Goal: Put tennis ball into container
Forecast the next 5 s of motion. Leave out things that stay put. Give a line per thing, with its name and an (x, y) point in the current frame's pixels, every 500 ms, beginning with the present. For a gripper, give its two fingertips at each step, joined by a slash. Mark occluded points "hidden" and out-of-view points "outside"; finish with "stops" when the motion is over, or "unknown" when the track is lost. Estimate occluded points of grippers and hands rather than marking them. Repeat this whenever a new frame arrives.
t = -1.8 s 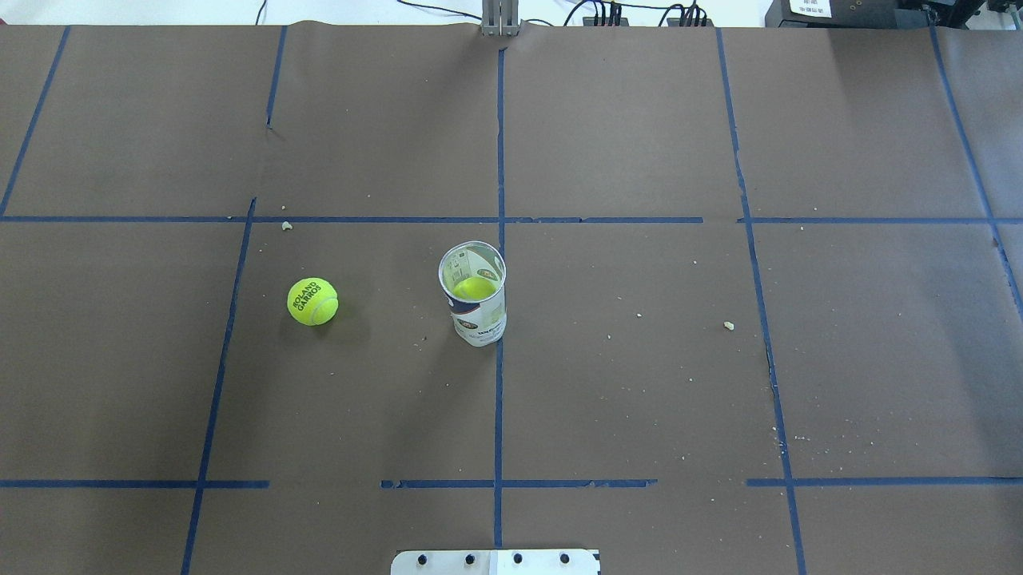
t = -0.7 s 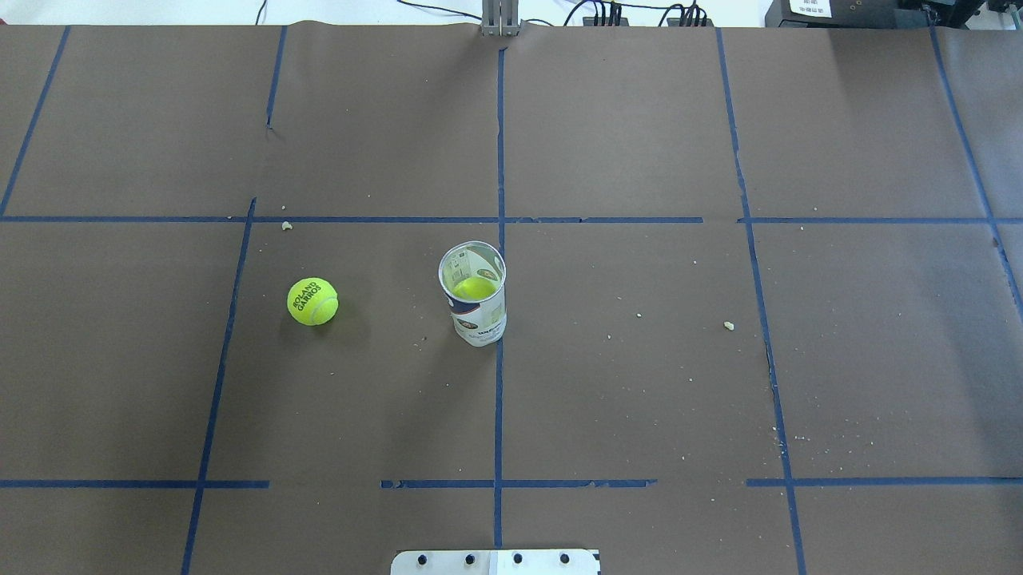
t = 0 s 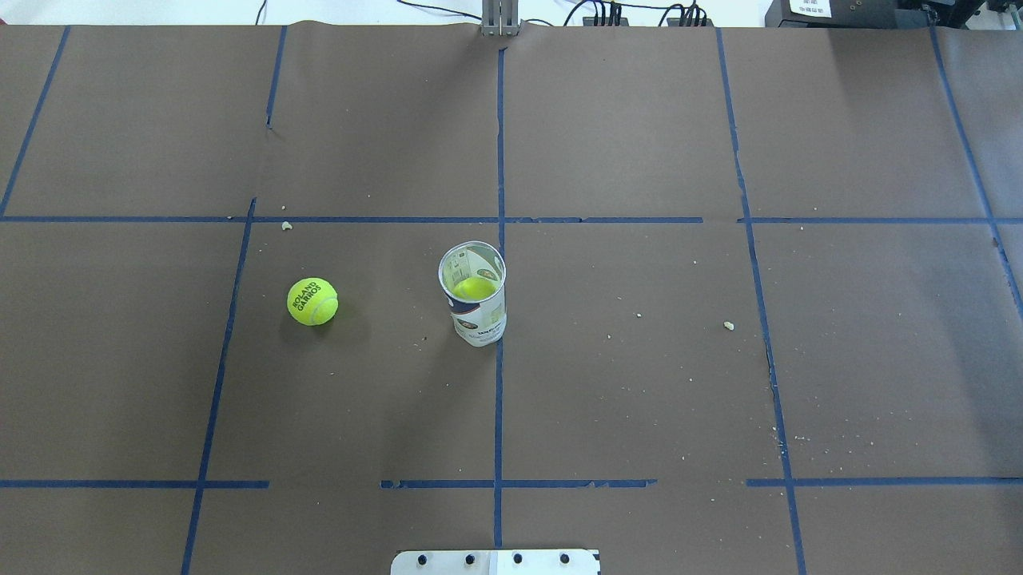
yellow tennis ball: (312, 302) (312, 302) (312, 302) (312, 302) (312, 302) (312, 302) (312, 302) (313, 300) (310, 290) (275, 251) (253, 228)
robot's left gripper: outside (32, 150)/(103, 148) (178, 216)/(245, 213) (246, 264)/(310, 257) (273, 286)/(333, 279) (288, 305)/(347, 298) (287, 308)/(346, 302) (287, 308)/(343, 302) (297, 298)/(339, 294) (263, 263)/(309, 257) (233, 236)/(288, 226)

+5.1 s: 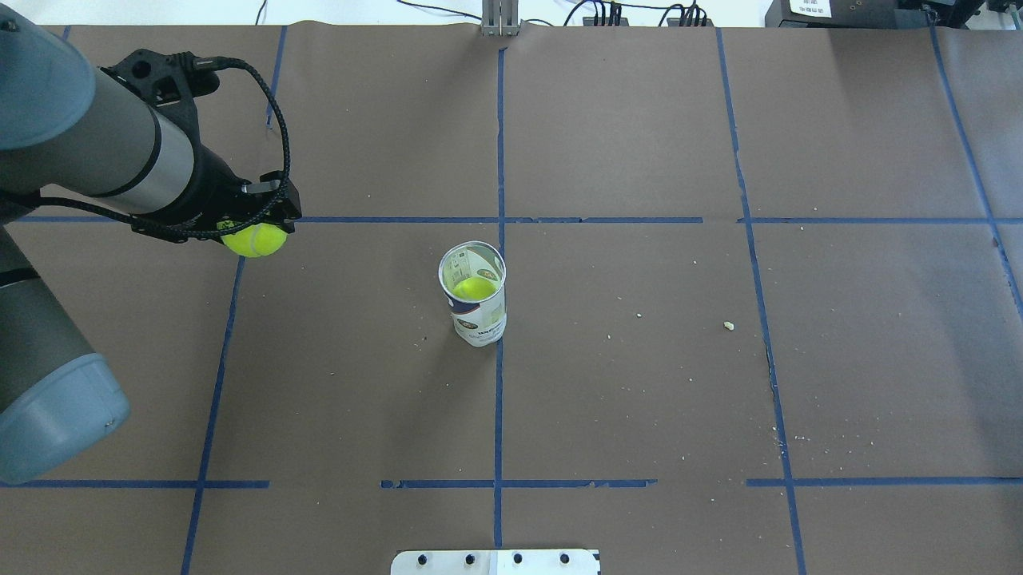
yellow tennis ball: (254, 227) (341, 233) (424, 238) (470, 248) (474, 264) (472, 278) stops
robot's left gripper: (244, 239)/(300, 228) (318, 247)/(373, 231) (418, 248)/(471, 229) (451, 269)/(502, 250) (450, 271)/(501, 253) (437, 273)/(511, 246) (425, 276)/(499, 250) (298, 231)/(377, 220) (53, 117)/(136, 134) outside outside

